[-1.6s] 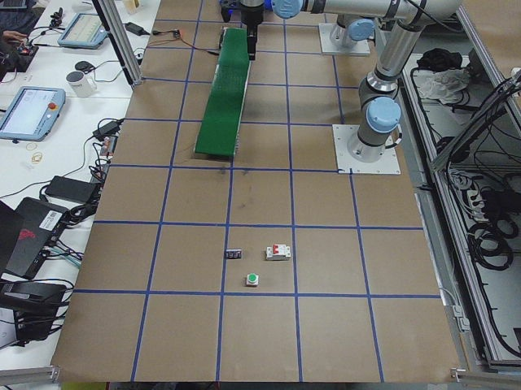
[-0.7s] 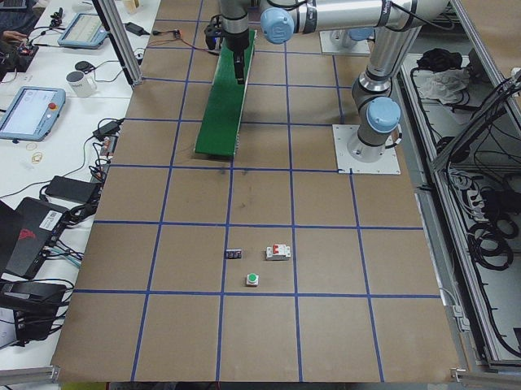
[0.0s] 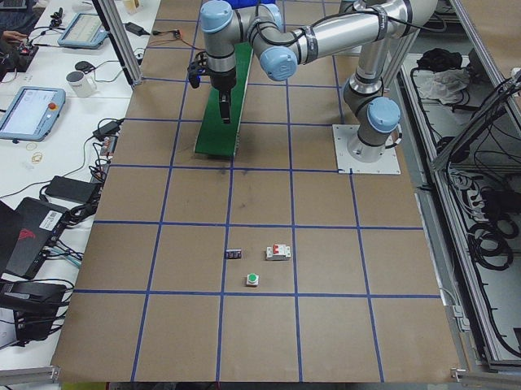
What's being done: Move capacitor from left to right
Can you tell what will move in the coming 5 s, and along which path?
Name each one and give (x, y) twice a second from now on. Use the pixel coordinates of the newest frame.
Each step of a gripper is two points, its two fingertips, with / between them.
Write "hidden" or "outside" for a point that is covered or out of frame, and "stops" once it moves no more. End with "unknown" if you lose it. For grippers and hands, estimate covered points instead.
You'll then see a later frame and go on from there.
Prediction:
black cylindrical capacitor: (234, 253) (234, 253) (234, 253) (234, 253) (234, 253) (234, 253) (234, 253) (234, 253) (221, 225) (208, 194) (202, 156)
robot's left gripper: (227, 139)/(226, 121) (229, 193)/(226, 172) (229, 237)/(226, 213) (230, 254)/(228, 229) (230, 258)/(229, 234) (233, 261)/(234, 238) (239, 261)/(239, 246) (239, 258)/(240, 250) (238, 255)/(239, 246) (215, 211)/(217, 202) (205, 157)/(208, 150)

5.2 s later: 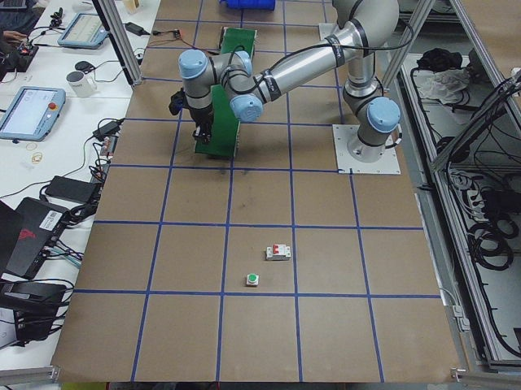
black cylindrical capacitor: (201, 136) (210, 133) (214, 134) (216, 135) (218, 136) (220, 132) (222, 125) (224, 117) (225, 109) (227, 102) (228, 95)
robot's left gripper: (206, 144)/(209, 137) (215, 138)/(217, 131) (221, 140)/(222, 134) (223, 142)/(224, 135) (224, 143)/(225, 137) (224, 142)/(225, 133) (225, 126)/(227, 109) (237, 96)/(237, 79) (246, 63)/(247, 48) (236, 54)/(237, 38) (244, 51)/(245, 35)
robot's right gripper: outside outside outside outside outside outside outside outside (256, 22)/(253, 11) (246, 35)/(246, 28) (244, 37)/(244, 30)

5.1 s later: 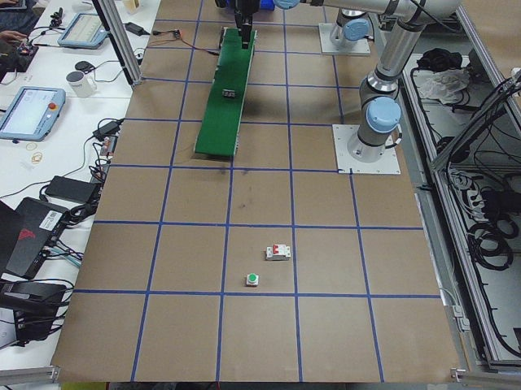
black cylindrical capacitor: (229, 93) (230, 87) (232, 80) (233, 74) (234, 70) (235, 65) (236, 59) (237, 54) (238, 48) (239, 42) (239, 38)
robot's right gripper: (243, 37)/(243, 30) (236, 36)/(236, 28) (235, 36)/(235, 29) (237, 40)/(236, 31) (236, 44)/(235, 37) (235, 45)/(236, 37) (235, 47)/(238, 39) (237, 51)/(239, 43) (237, 51)/(238, 42) (239, 47)/(238, 39) (238, 39)/(238, 35)

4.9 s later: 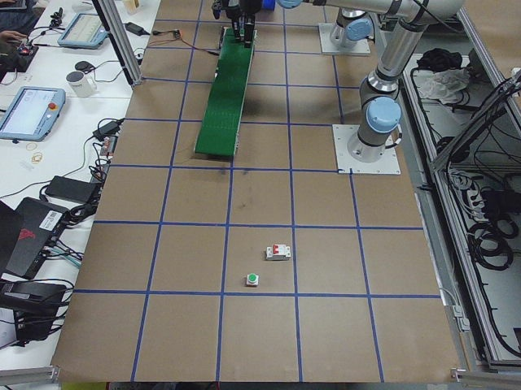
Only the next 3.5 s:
robot's right gripper: (239, 42)/(239, 36) (233, 25)/(233, 21) outside outside outside outside outside outside

